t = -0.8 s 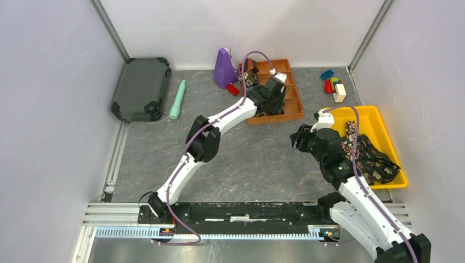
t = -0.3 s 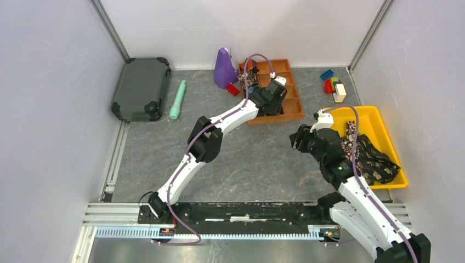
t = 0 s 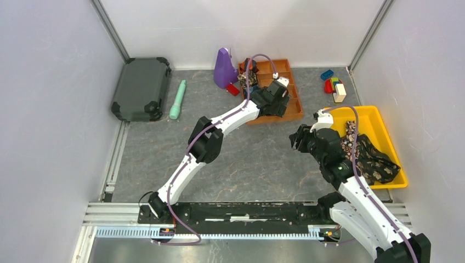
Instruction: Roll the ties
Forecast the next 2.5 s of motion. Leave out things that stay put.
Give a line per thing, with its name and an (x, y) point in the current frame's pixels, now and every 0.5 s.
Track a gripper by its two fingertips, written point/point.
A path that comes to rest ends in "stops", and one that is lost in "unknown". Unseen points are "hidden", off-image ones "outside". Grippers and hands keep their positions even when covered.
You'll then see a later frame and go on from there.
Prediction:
robot's left gripper: (268, 107)/(282, 112) (269, 105)/(286, 113) (267, 94)/(285, 101) (228, 99)/(250, 106) (173, 141)/(196, 143) (162, 156)/(183, 155)
robot's right gripper: (291, 135)/(301, 136) (292, 132)/(302, 133) (294, 124)/(307, 124) (293, 116)/(314, 116) (292, 130)/(312, 128) (287, 141)/(306, 139)

